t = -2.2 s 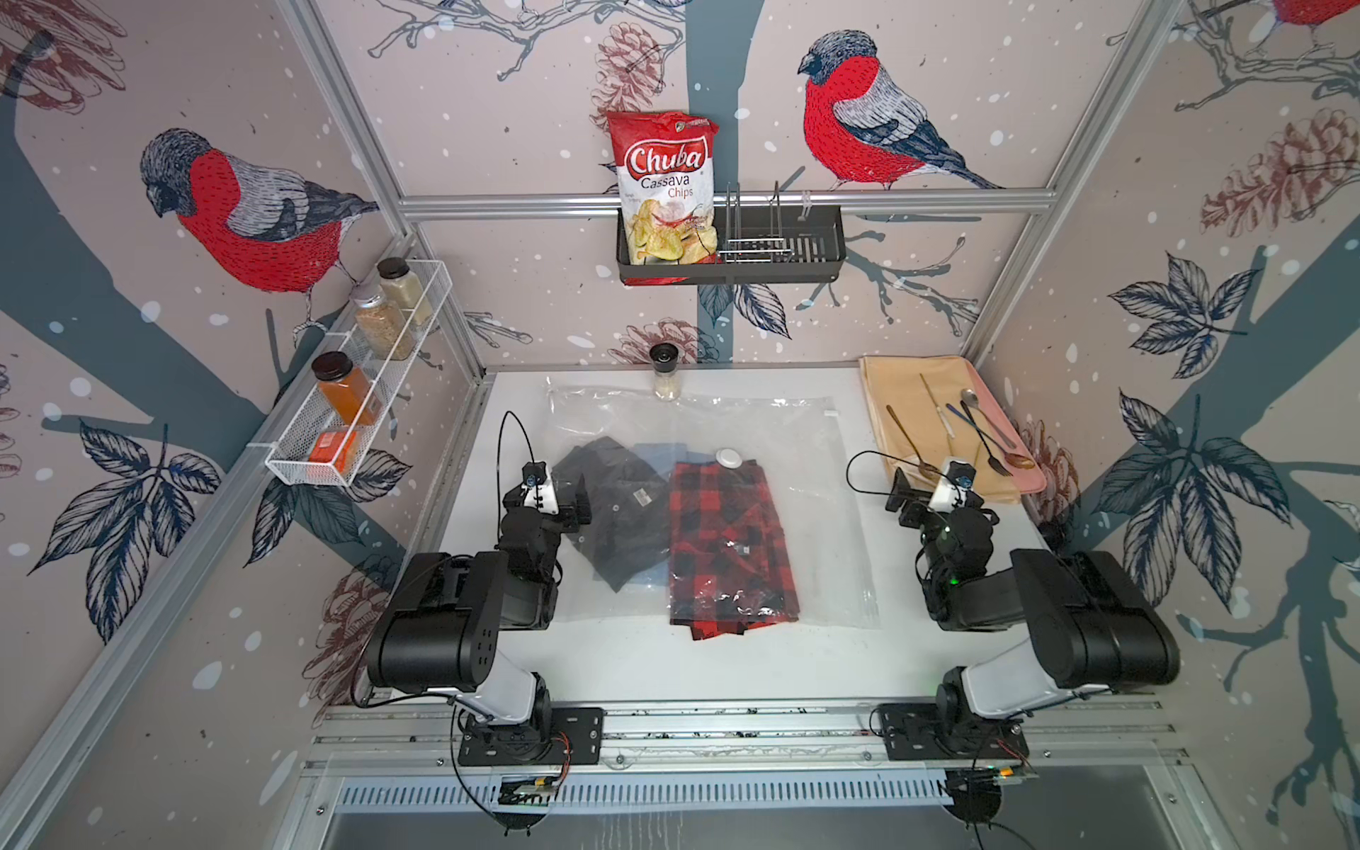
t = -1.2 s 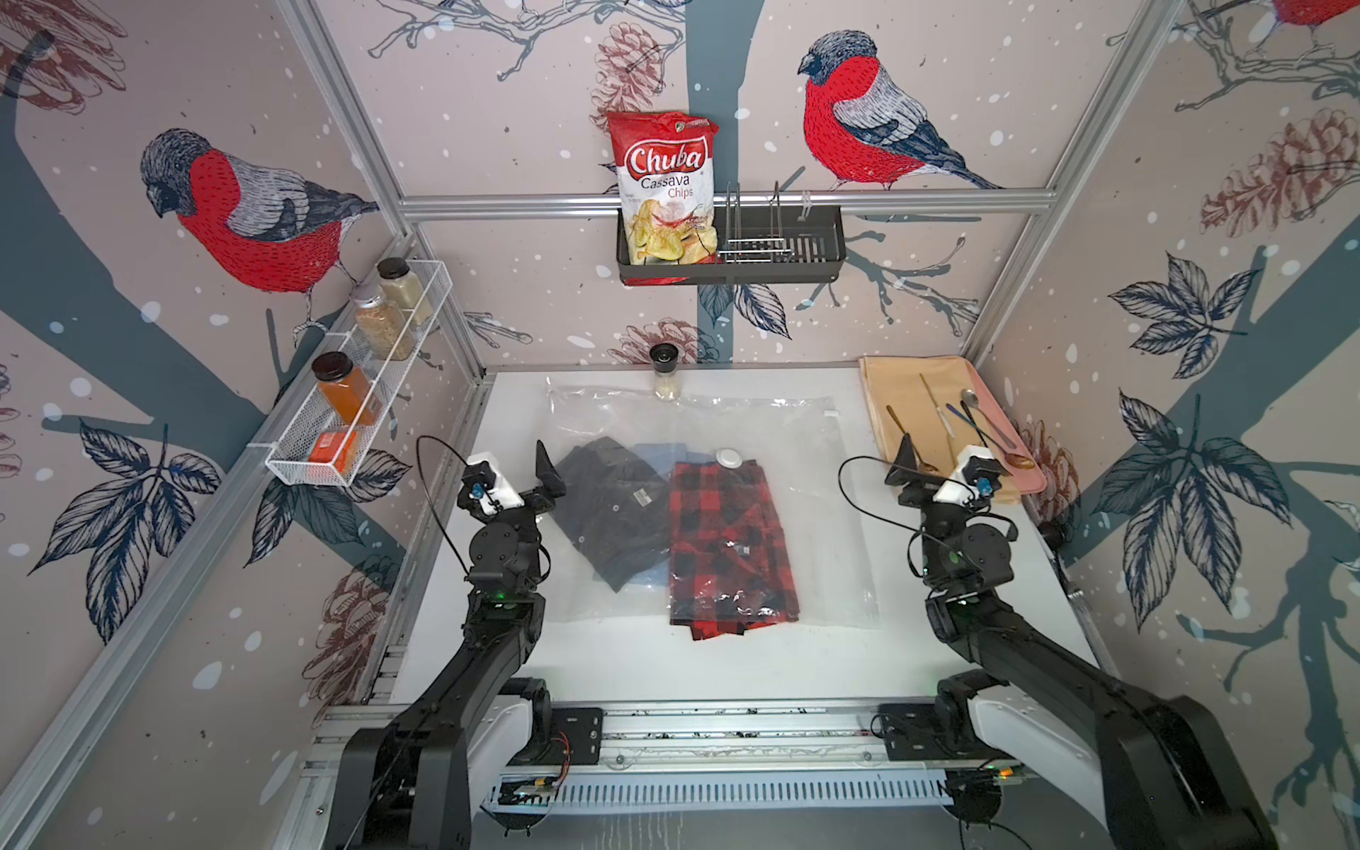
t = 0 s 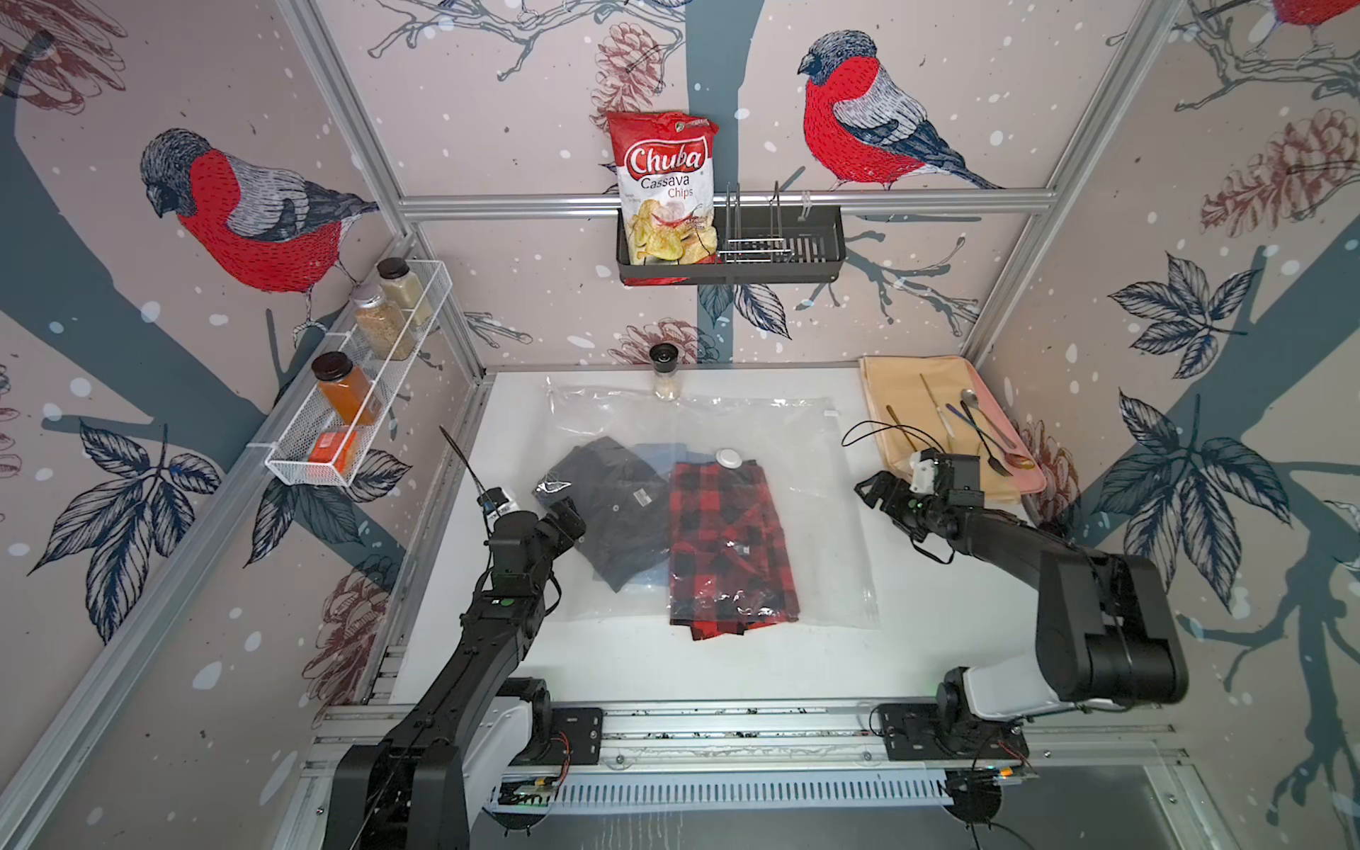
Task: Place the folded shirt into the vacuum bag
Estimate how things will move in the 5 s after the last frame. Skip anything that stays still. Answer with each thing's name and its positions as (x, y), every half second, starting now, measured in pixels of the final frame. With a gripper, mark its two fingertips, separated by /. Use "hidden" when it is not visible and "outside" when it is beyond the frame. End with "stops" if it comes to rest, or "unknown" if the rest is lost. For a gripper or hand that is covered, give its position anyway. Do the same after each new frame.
clear plastic vacuum bag: (703, 506) (689, 504) (663, 500) (636, 496) (627, 495) (625, 495) stops
robot's left gripper: (529, 529)/(568, 501) (568, 515)/(615, 498) (638, 526)/(686, 524) (656, 519)/(705, 520) (682, 524)/(729, 530) (683, 526)/(732, 534) (689, 529)/(738, 538) (701, 531)/(748, 541) stops
robot's right gripper: (859, 488)/(890, 512) (850, 487)/(879, 505) (831, 504)/(833, 505) (784, 472)/(784, 472) (760, 453)/(766, 459) (810, 490)/(826, 506) (791, 495)/(792, 497) (774, 477)/(775, 478) (805, 480)/(808, 483) (792, 498)/(796, 501) (781, 495)/(787, 500)

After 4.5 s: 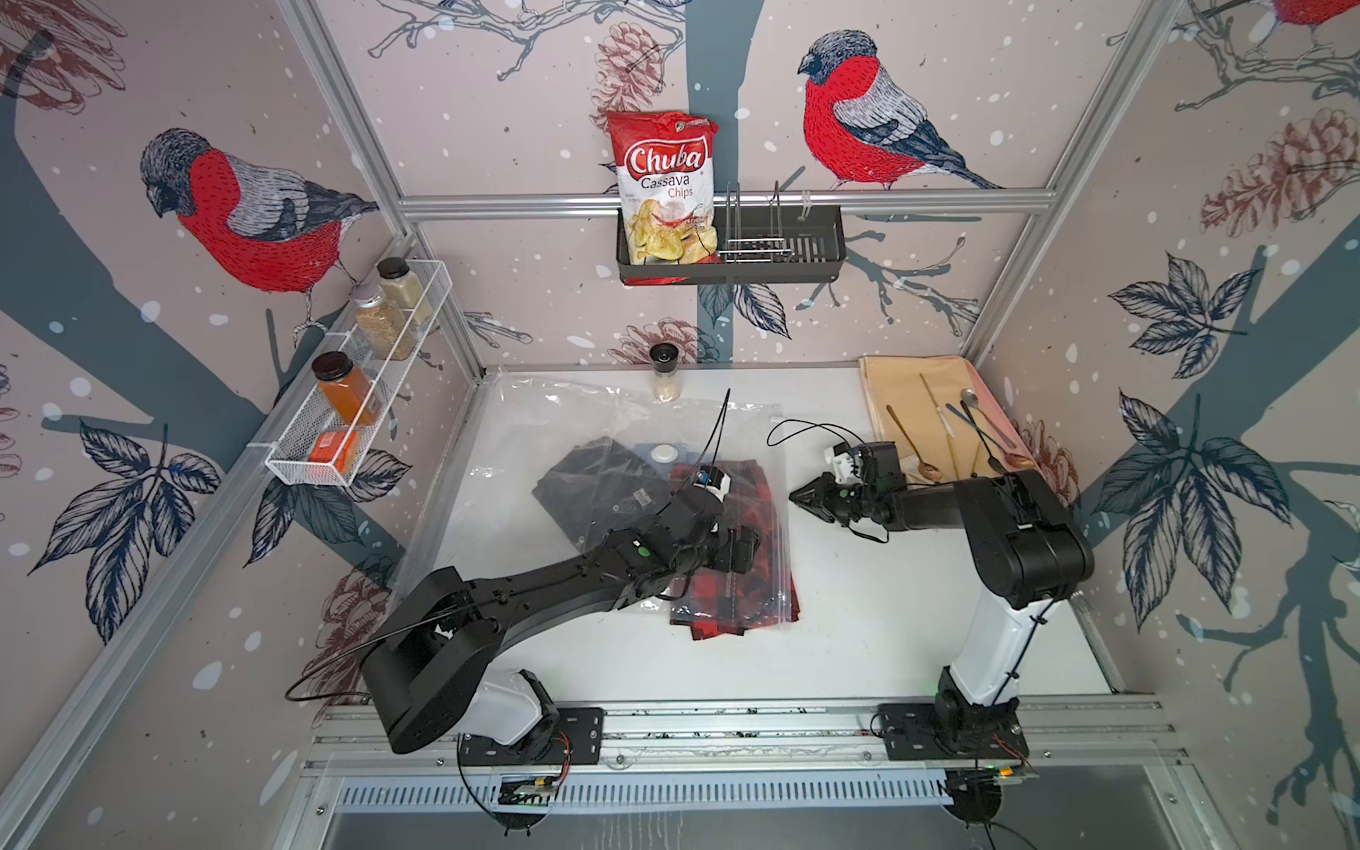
clear plastic vacuum bag: (616, 495) (614, 495) (601, 493) (599, 493) (597, 493) (597, 493) (597, 493) (594, 493) (588, 492) stops
robot's left gripper: (711, 529)/(758, 539) (707, 526)/(754, 536) (707, 528)/(754, 538) (710, 528)/(757, 537) (724, 511)/(773, 526) (742, 505)/(778, 522) (748, 502)/(771, 513) (749, 505)/(768, 514) (747, 501)/(750, 502) (729, 499)/(733, 500) (726, 502)/(733, 503)
robot's right gripper: (790, 497)/(794, 501) (781, 495)/(787, 500) (766, 480)/(774, 486) (759, 475)/(766, 480) (795, 489)/(799, 493) (809, 495)/(813, 499) (809, 494)/(812, 499) (808, 494)/(812, 499) (804, 493)/(810, 500) (771, 488)/(776, 493) (772, 487)/(778, 492)

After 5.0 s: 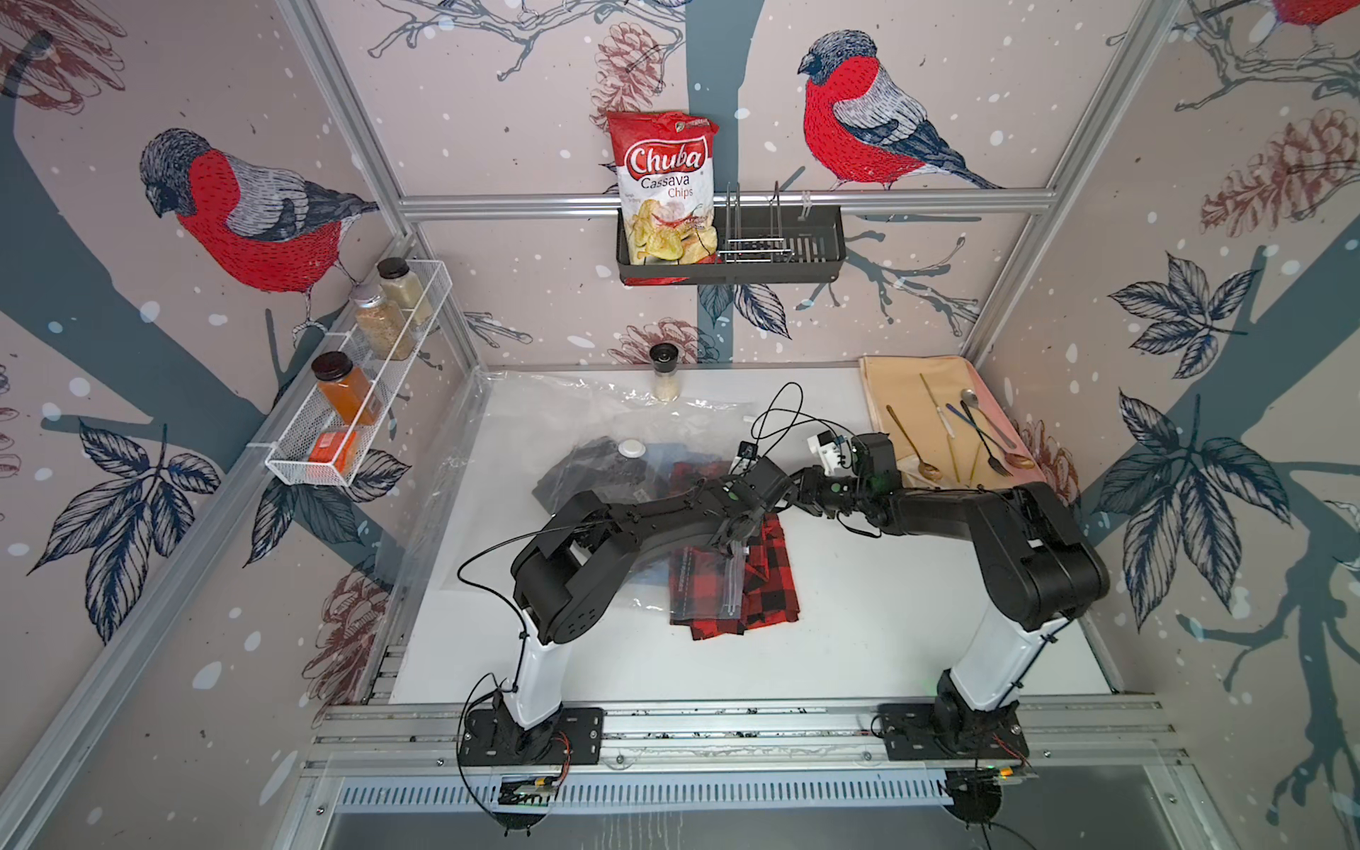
clear plastic vacuum bag: (580, 491) (566, 487) (549, 484) (546, 484) (540, 480) (529, 472) (527, 470) (527, 472) (538, 478) (552, 486) (557, 489)
dark grey folded shirt: (610, 510) (610, 510) (610, 510) (610, 510) (612, 510) (616, 509) (647, 500) (695, 487) (761, 480) stops
light blue folded shirt: (667, 514) (667, 514) (667, 514) (667, 514) (667, 514) (667, 514) (694, 509) (737, 499) (805, 510) stops
red plaid folded shirt: (731, 548) (731, 548) (737, 545) (776, 533) (822, 523) (822, 523) (826, 524) (833, 527) (907, 533) stops
robot's left gripper: (726, 502)/(733, 503) (713, 473)/(714, 473) (632, 462)/(634, 462) (626, 464)/(628, 464) (622, 458)/(623, 458) (589, 449)/(591, 449) (570, 452)/(572, 451) (574, 455)/(576, 455) (598, 465)/(599, 465) (642, 492)/(643, 492) (650, 491)/(651, 491)
robot's right gripper: (772, 487)/(778, 492) (781, 489)/(788, 494) (725, 508)/(735, 512) (794, 502)/(804, 508) (802, 487)/(818, 494) (702, 502)/(717, 505) (652, 504)/(666, 508) (735, 488)/(747, 494) (805, 493)/(819, 502) (764, 474)/(783, 478) (764, 477)/(786, 483)

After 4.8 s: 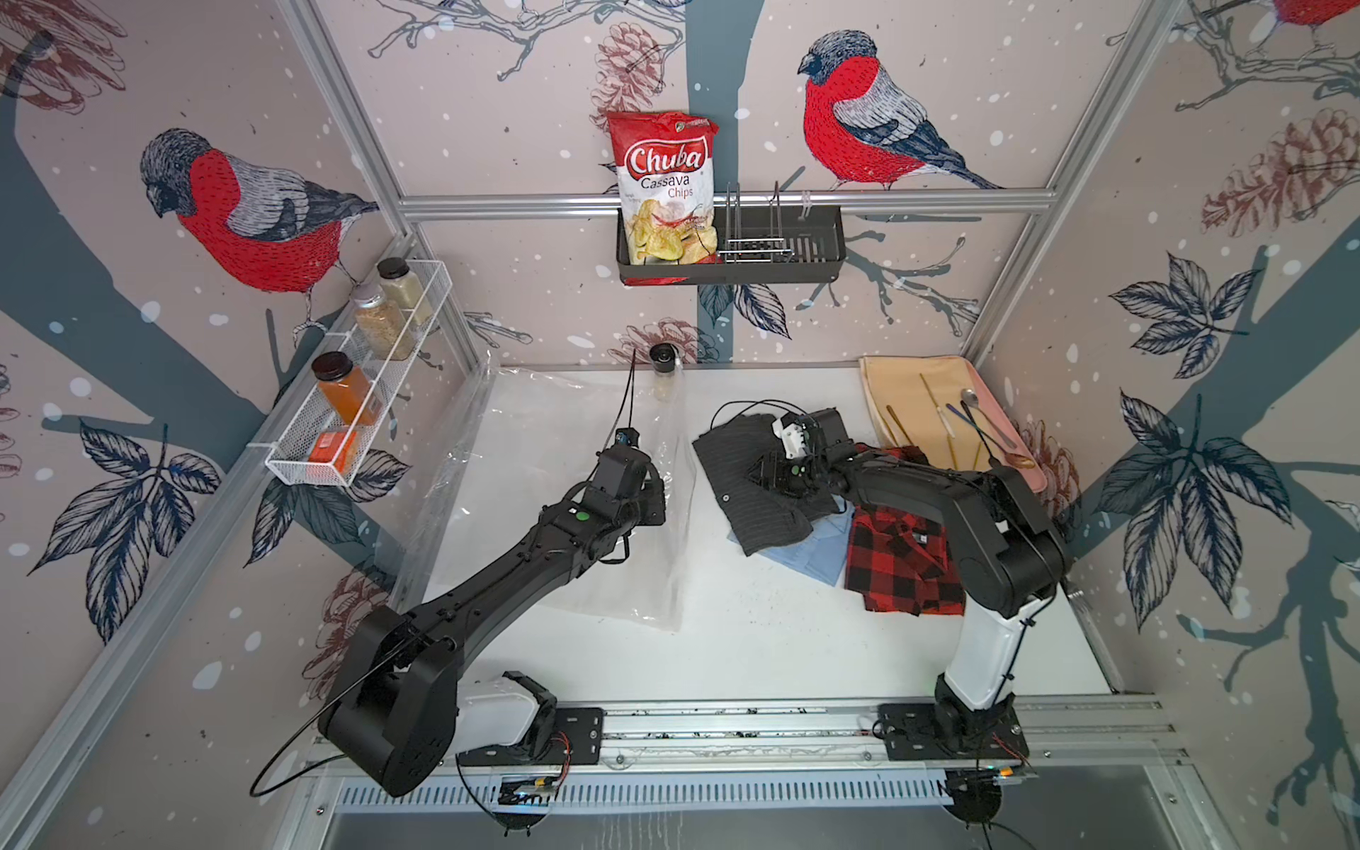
dark grey folded shirt: (761, 480) (761, 480) (791, 482) (815, 487) (824, 494) stops
light blue folded shirt: (805, 510) (805, 510) (831, 517) (852, 525) (861, 531) stops
red plaid folded shirt: (907, 533) (907, 533) (926, 536) (948, 540) (965, 544) stops
robot's left gripper: (650, 491)/(651, 491) (649, 490)/(650, 490) (652, 485)/(653, 485) (684, 491)/(685, 491) (708, 496)/(709, 496) (703, 503)/(704, 503) (703, 505)/(707, 505) (698, 496)/(718, 498) (686, 480)/(688, 480) (652, 464)/(654, 464) (665, 471)/(666, 471)
robot's right gripper: (744, 475)/(762, 480) (806, 469)/(832, 478) (755, 488)/(774, 494) (819, 496)/(838, 506) (772, 474)/(791, 481) (739, 480)/(752, 487) (737, 476)/(738, 476) (732, 475)/(732, 475) (744, 480)/(745, 480) (744, 479)/(753, 482) (767, 452)/(785, 458)

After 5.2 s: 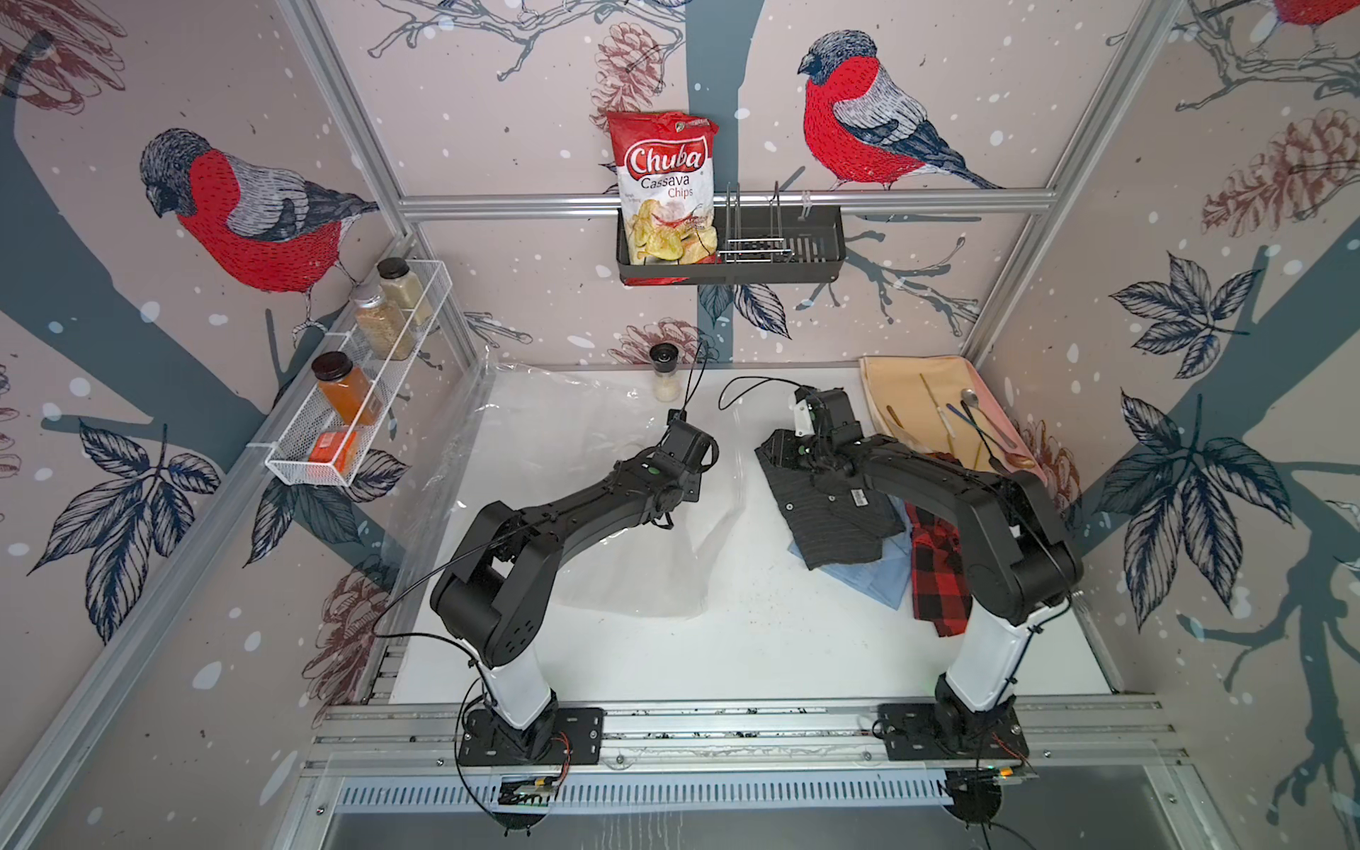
clear plastic vacuum bag: (580, 489) (582, 493) (582, 493) (583, 493) (587, 495) (589, 495) (591, 497) (591, 499) (591, 502) (589, 514) (589, 516)
robot's left gripper: (672, 472)/(674, 472) (683, 481)/(684, 481) (689, 481)/(690, 482) (694, 483)/(695, 483) (712, 485)/(713, 485) (726, 484)/(727, 484) (729, 480)/(730, 480) (732, 483)/(733, 483) (736, 484)/(737, 484) stops
robot's right gripper: (761, 448)/(780, 451) (755, 451)/(773, 450) (755, 453)/(770, 451) (768, 452)/(771, 452) (788, 445)/(790, 445) (763, 444)/(764, 445) (749, 449)/(750, 450) (755, 440)/(756, 440) (748, 438)/(749, 438) (751, 422)/(764, 431) (766, 479)/(785, 483)

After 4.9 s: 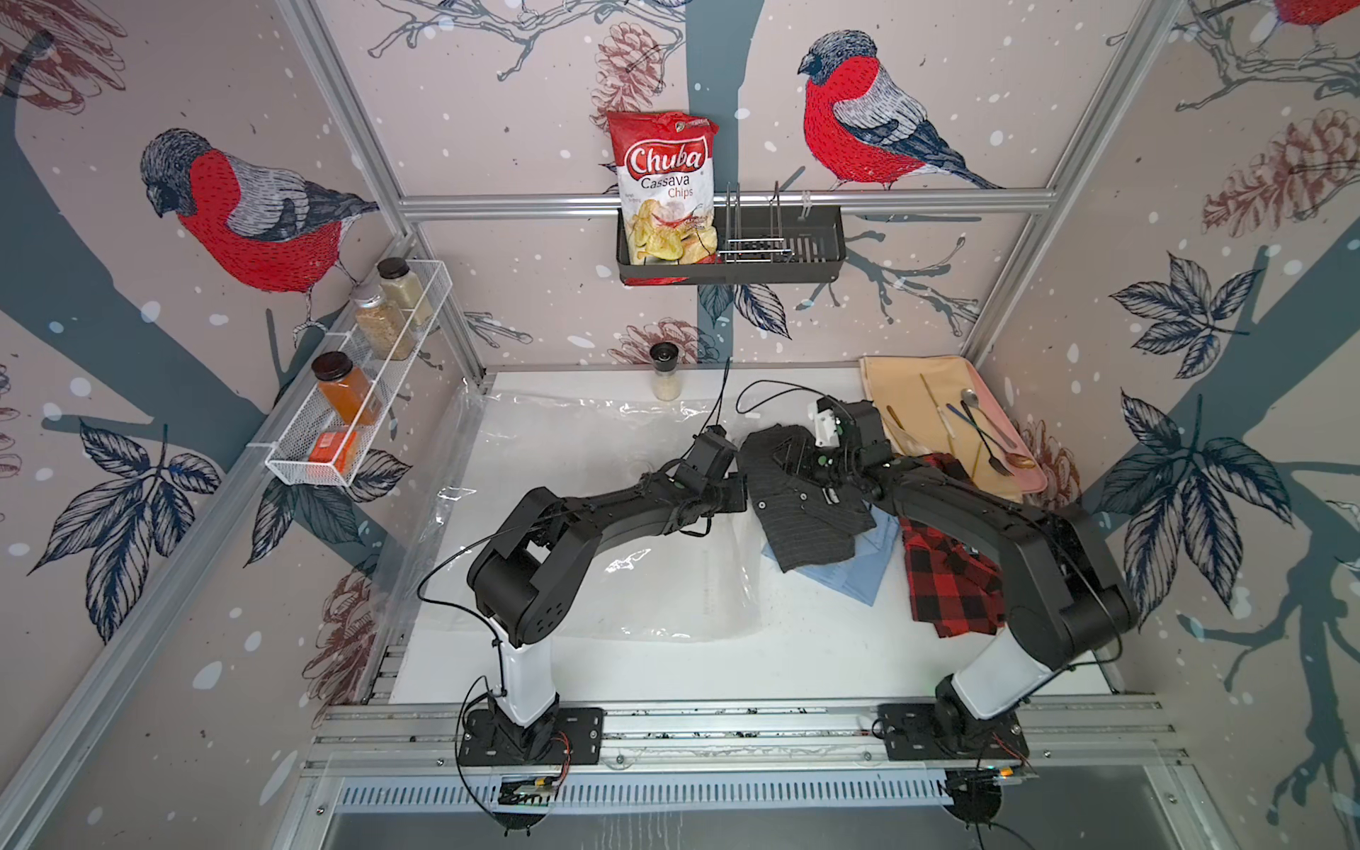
robot's right gripper: (768, 453)/(785, 460) (771, 521)/(796, 519) (771, 542)/(800, 536) (771, 547)/(799, 540) (783, 540)/(794, 538) (781, 521)/(784, 520) (759, 519)/(762, 518) (745, 536)/(764, 534) (750, 542)/(762, 543) (754, 533)/(767, 535) (840, 506)/(856, 516)

